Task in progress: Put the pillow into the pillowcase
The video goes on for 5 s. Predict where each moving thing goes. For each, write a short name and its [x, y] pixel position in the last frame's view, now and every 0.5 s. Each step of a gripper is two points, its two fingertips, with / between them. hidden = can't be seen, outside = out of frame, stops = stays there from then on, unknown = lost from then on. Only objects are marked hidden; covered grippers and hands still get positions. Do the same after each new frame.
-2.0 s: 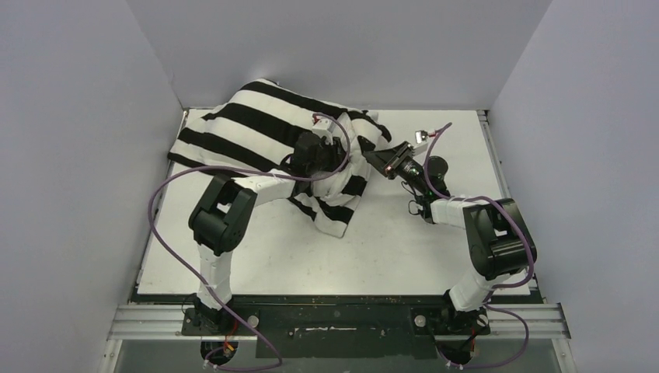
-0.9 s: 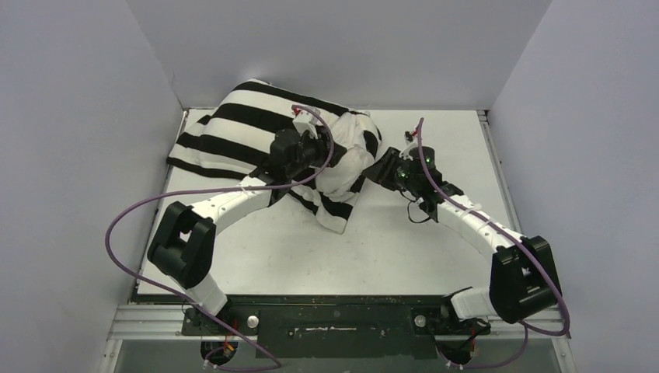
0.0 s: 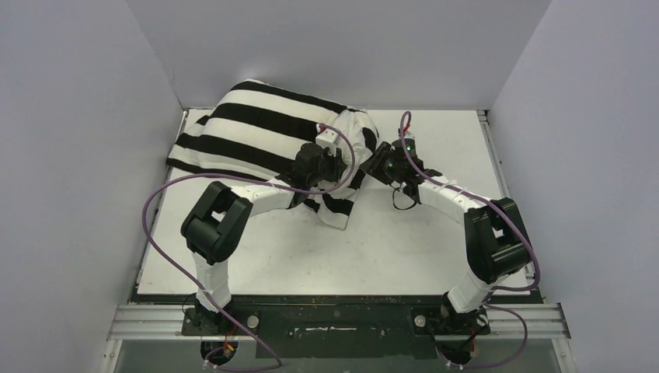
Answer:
robot's right gripper: [361, 167]/[368, 171] [357, 167]/[365, 172] [361, 169]/[362, 169] [356, 164]/[357, 164] [354, 152]/[354, 152] [364, 156]/[370, 157] [354, 171]/[366, 173] [356, 169]/[368, 171] [364, 168]/[367, 169] [356, 172]/[358, 172] [348, 167]/[349, 167]

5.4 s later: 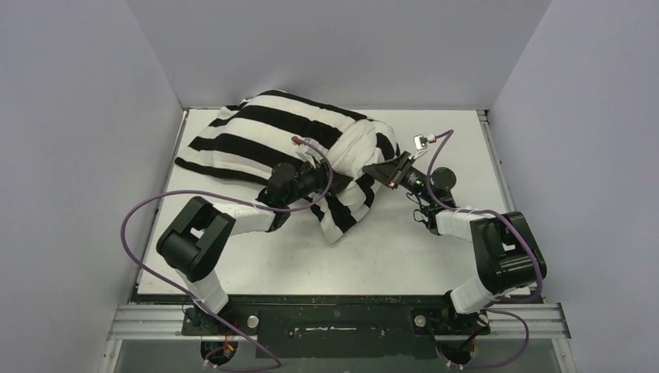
robot's left gripper: [346, 176]/[354, 179] [355, 191]/[359, 194] [334, 161]/[338, 165] [357, 151]/[360, 153] [370, 175]/[372, 176] [368, 178]/[371, 178] [363, 182]/[365, 182] stops
robot's right gripper: [364, 167]/[364, 167] [369, 173]/[370, 173] [373, 164]/[374, 163] [367, 151]/[368, 150] [378, 176]/[380, 175] [376, 183]/[377, 184] [378, 164]/[385, 158] [383, 150]/[401, 149] [377, 152]/[395, 149] [389, 151]/[396, 149] [395, 147]/[404, 145]

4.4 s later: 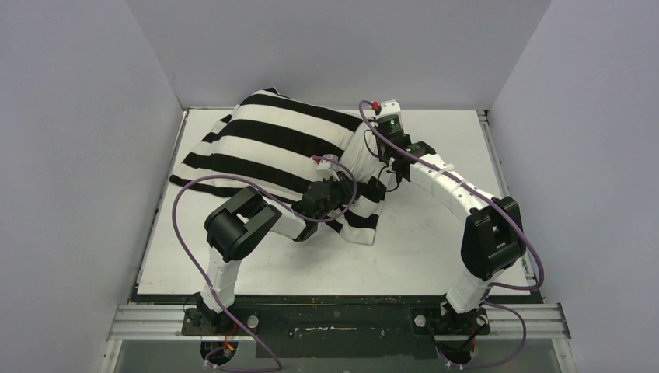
robot's left gripper: [361, 184]/[364, 184] [361, 184]/[364, 184] [362, 184]/[364, 184] [362, 184]/[364, 184] [362, 184]/[365, 184] [362, 185]/[364, 185] [362, 185]/[365, 185] [362, 185]/[365, 185] [347, 153]/[359, 155] [327, 150]/[340, 153] [359, 138]/[361, 139]
robot's right gripper: [387, 151]/[393, 149] [394, 148]/[403, 146] [387, 142]/[400, 140] [381, 155]/[392, 153] [387, 155]/[390, 155] [389, 158]/[398, 157] [390, 150]/[402, 149] [387, 158]/[390, 158] [391, 153]/[393, 152] [386, 156]/[388, 156] [371, 135]/[372, 135]

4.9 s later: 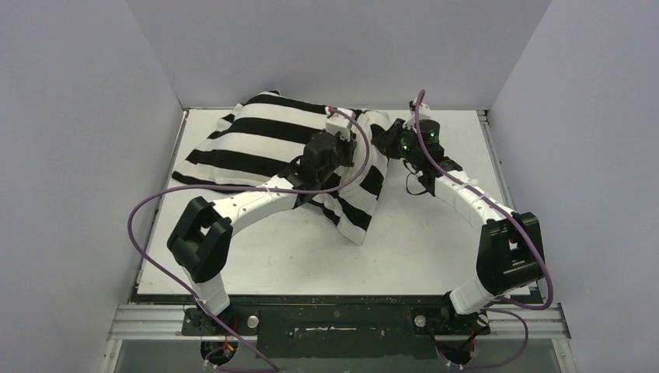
black and white striped pillowcase: [289, 157] [314, 165] [311, 200] [387, 128] [388, 159] [369, 172] [386, 166] [388, 173] [388, 173] [389, 171] [391, 166]
white pillow: [300, 152] [321, 161] [322, 191] [395, 117] [388, 160] [359, 174] [377, 166] [379, 173] [379, 173] [381, 171] [382, 166]
robot's left gripper: [355, 142]/[357, 143] [371, 129]/[373, 129] [366, 130]/[367, 130] [363, 79]/[363, 79] [337, 106]/[338, 106] [345, 105]/[346, 105] [341, 112]/[351, 112] [248, 156]/[259, 149] [277, 187]/[284, 179] [294, 184]/[299, 177] [278, 178]/[284, 170]
robot's right gripper: [372, 140]/[374, 141] [371, 119]/[373, 119] [389, 111]/[391, 111] [404, 35]/[406, 35] [398, 85]/[421, 86] [462, 168]/[482, 176] [409, 180]/[434, 186] [352, 206]/[375, 195] [332, 267]/[330, 235] [355, 268]/[333, 250] [337, 232]/[335, 231]

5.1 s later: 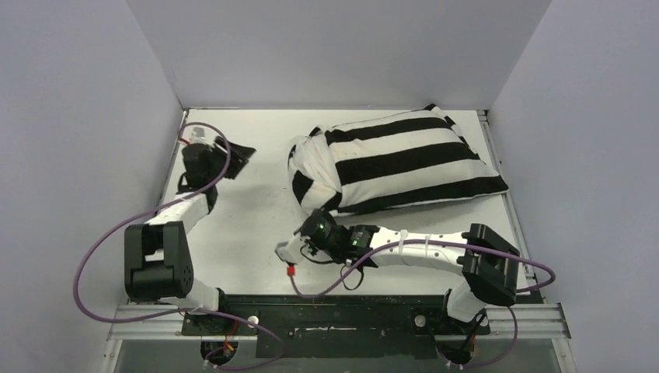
black and white striped pillowcase: [391, 165] [389, 154] [386, 143] [383, 132] [383, 126] [339, 93] [335, 77] [393, 90] [345, 102] [375, 98] [390, 94]
white pillow: [382, 165] [380, 153] [377, 142] [375, 130] [375, 122] [335, 86] [335, 68] [393, 84] [345, 94] [375, 91] [390, 87]
robot's left gripper: [249, 160]/[255, 150] [232, 152]/[237, 138] [256, 189]/[256, 172] [282, 184]/[281, 162] [297, 165]/[296, 163] outside outside outside [318, 10]/[319, 8] outside outside
robot's right gripper: [316, 212]/[315, 210] [310, 157]/[311, 154] [320, 123]/[322, 121] [335, 102]/[338, 100] [339, 99]/[342, 98] [416, 7]/[420, 6] outside outside outside outside outside

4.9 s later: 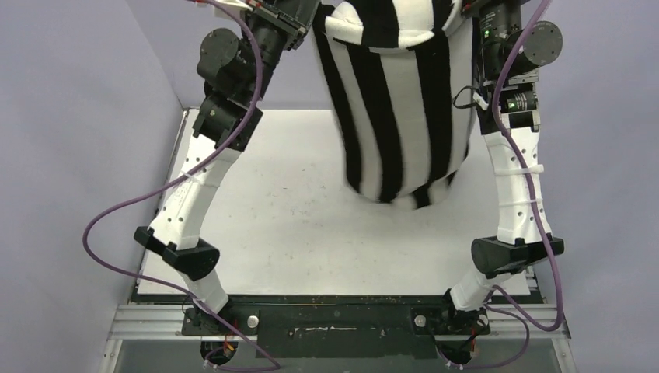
black and white striped pillowcase: [399, 95] [348, 92] [311, 117] [351, 108] [359, 104] [382, 92] [386, 110] [343, 178] [329, 201] [334, 200] [361, 193]
white pillow: [399, 89] [349, 84] [314, 107] [351, 100] [359, 94] [382, 84] [383, 103] [338, 176] [322, 200] [328, 199] [357, 191]
robot's left gripper: outside outside outside outside outside outside [250, 103]/[252, 102] [222, 165]/[223, 163] [212, 154]/[231, 146] [260, 187]/[270, 185] [309, 166]/[317, 163]
robot's right gripper: outside outside outside outside outside outside [465, 118]/[468, 117] [413, 175]/[430, 165] [393, 166]/[411, 168] [351, 166]/[369, 164] [407, 155]/[425, 157]

